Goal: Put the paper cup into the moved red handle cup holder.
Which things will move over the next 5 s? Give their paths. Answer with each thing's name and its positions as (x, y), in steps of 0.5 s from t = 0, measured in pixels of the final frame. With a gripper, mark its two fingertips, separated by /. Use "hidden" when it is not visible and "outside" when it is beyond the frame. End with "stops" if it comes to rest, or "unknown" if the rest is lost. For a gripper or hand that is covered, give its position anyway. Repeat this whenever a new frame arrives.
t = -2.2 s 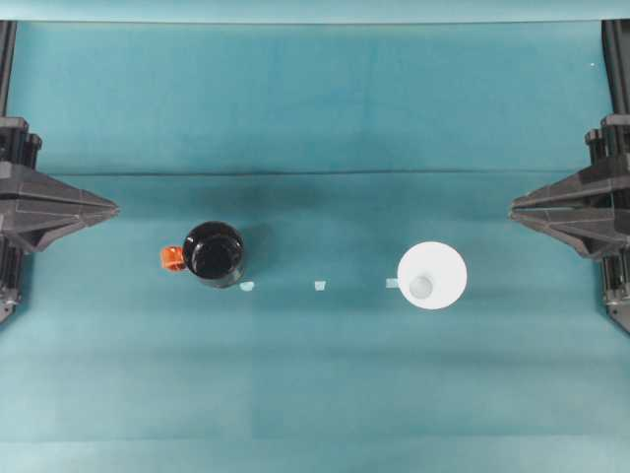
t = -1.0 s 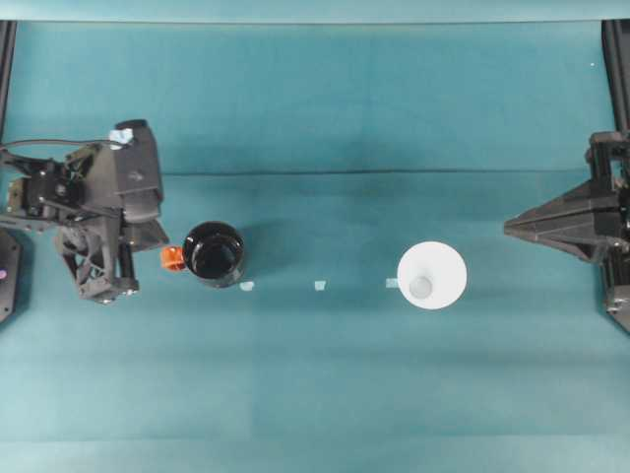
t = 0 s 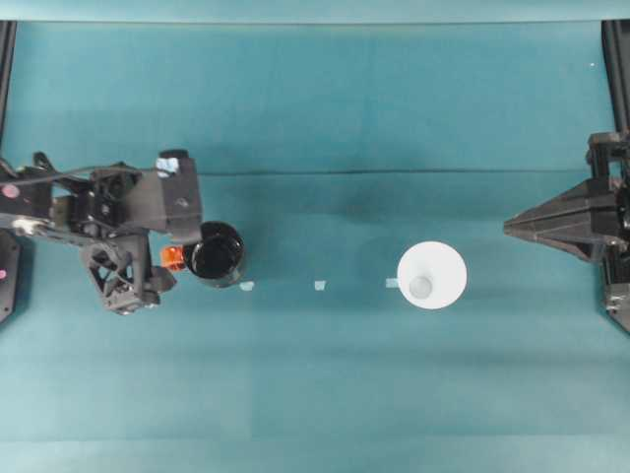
black cup holder with red handle: (210, 255) (210, 255) (212, 259) (224, 262) (274, 268) (314, 273) (309, 275) (314, 275) stops
left gripper: (181, 229)/(177, 282) (196, 242)/(192, 292) (194, 255)/(190, 285) (202, 267)/(199, 279) (251, 270)/(248, 282) (290, 273)/(287, 286) (286, 277)/(283, 290) (291, 271)/(287, 295) (286, 250)/(280, 301) (243, 230)/(238, 291) (198, 223)/(193, 281)

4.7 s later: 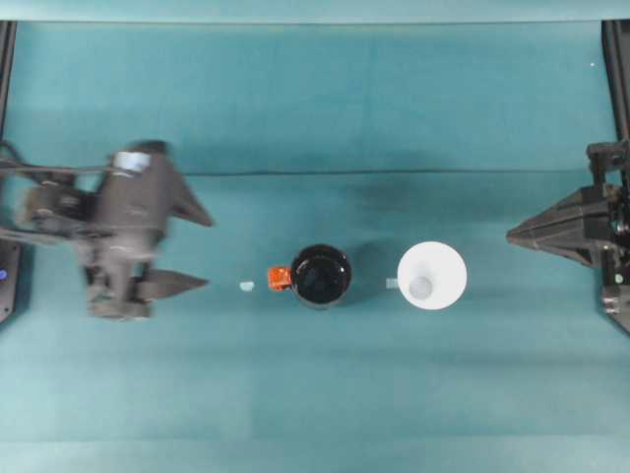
white paper cup: (432, 275) (432, 275) (432, 275) (432, 275) (432, 275) (421, 278) (416, 251) (384, 258) (351, 264) (319, 271) (318, 272)
left gripper: (214, 224)/(209, 282) (186, 223)/(180, 281) stops
right gripper: (507, 233)/(507, 238) (489, 223)/(487, 238) (454, 225)/(453, 257) (418, 227)/(418, 276) (411, 242)/(414, 278) (411, 254)/(412, 263) (407, 217)/(409, 226) (376, 223)/(377, 232) (344, 230)/(346, 238) (313, 237)/(314, 244) (312, 237)/(313, 246)

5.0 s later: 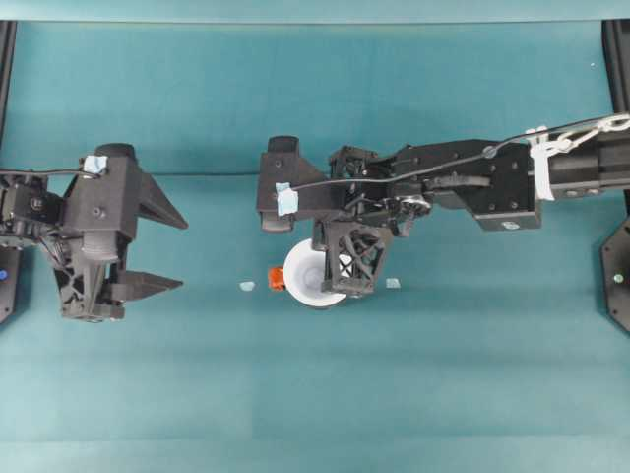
right gripper: (312, 237)/(313, 245) (314, 226)/(315, 265) (313, 221)/(313, 270) (347, 202)/(344, 260) (401, 202)/(401, 260) (439, 204)/(439, 262) (452, 206)/(452, 264) stops

